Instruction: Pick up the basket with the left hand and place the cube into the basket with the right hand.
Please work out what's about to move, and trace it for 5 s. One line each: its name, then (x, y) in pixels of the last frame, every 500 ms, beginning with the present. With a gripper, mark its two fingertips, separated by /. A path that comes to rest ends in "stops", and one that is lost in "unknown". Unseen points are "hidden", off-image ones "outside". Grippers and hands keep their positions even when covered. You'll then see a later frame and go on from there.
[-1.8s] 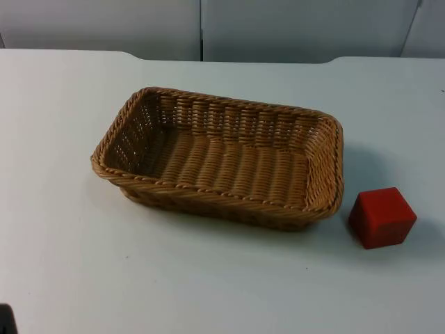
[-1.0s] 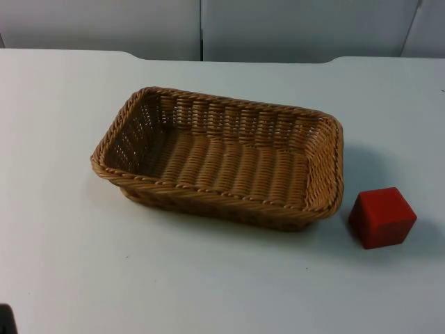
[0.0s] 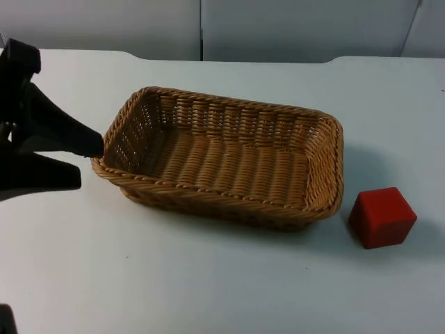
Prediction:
brown wicker basket: (222, 159) (222, 159) (223, 159) (230, 161) (235, 163) (236, 164) (236, 165) (236, 165) (237, 165) (238, 163) (240, 161)
red cube: (382, 218) (382, 218) (382, 218) (382, 218) (382, 218) (382, 218) (382, 218) (382, 218) (382, 218) (386, 222) (390, 225)
left gripper: (102, 146)/(79, 178) (110, 148)/(83, 175) (121, 147)/(90, 172) (151, 133)/(106, 168) (167, 118)/(112, 155) (161, 102)/(102, 129) (153, 94)/(90, 113) (148, 130)/(87, 150) (150, 157)/(98, 182) (146, 133)/(114, 150) (142, 109)/(129, 118)

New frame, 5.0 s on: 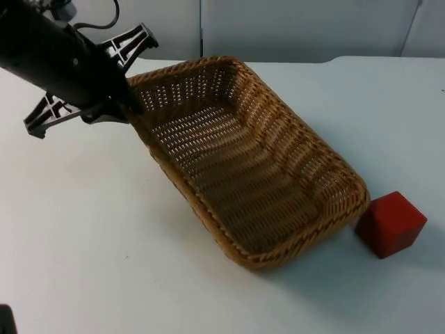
brown wicker basket: (240, 161) (234, 142) (232, 126) (239, 122) (246, 118) (245, 118) (257, 126) (252, 127) (248, 124) (244, 121) (239, 120)
left gripper: (142, 109)/(129, 118) (128, 88)/(116, 99) (119, 70)/(107, 83) (124, 68)/(112, 82) (129, 65)/(117, 80) (129, 65)/(117, 80) (136, 70)/(124, 85) (133, 70)/(122, 85) (132, 68)/(119, 83) (129, 66)/(117, 80) (126, 65)/(114, 79)

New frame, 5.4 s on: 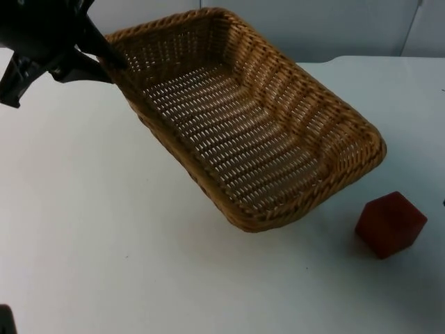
red cube: (390, 225) (390, 225) (390, 225) (390, 225) (390, 225) (390, 225) (388, 224) (385, 221) (395, 185) (412, 88) (401, 2)
right gripper: outside outside outside (396, 225)/(389, 215) (384, 218)/(374, 207) (372, 221)/(363, 206) (368, 233)/(367, 211) (370, 222)/(378, 201) (379, 186)/(385, 165) (398, 90)/(402, 74) outside

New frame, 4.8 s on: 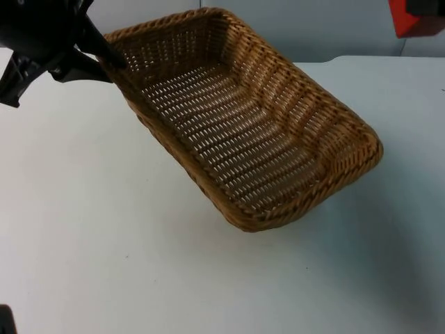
brown wicker basket: (237, 120) (237, 120) (237, 121) (234, 123) (231, 126) (230, 125) (228, 132) (226, 151) (227, 175) (225, 190) (216, 187)
red cube: (419, 6) (342, 19) (257, 73) (242, 116) (244, 122) (243, 122) (243, 129) (243, 149) (249, 179) (253, 204) (242, 200)
left gripper: (125, 65)/(113, 79) (125, 65)/(113, 79) (125, 65)/(113, 79) (124, 65)/(113, 79) (123, 65)/(111, 79) (123, 65)/(111, 79) (124, 69)/(112, 82) (128, 80)/(115, 91) (131, 102)/(117, 110) (128, 123)/(113, 129) (142, 103)/(115, 115)
right gripper: (410, 8)/(412, 0) outside (264, 54)/(244, 42) (275, 72)/(217, 72) outside outside outside outside outside outside outside

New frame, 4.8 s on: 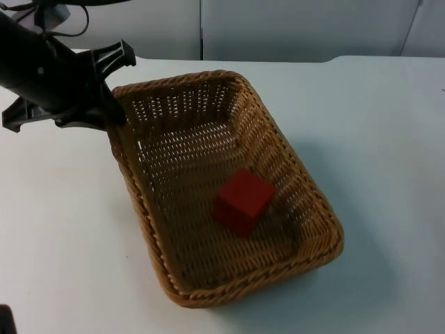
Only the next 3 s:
left gripper: (122, 120)/(108, 126) (170, 77)/(127, 97) (156, 8)/(119, 17) outside outside outside outside

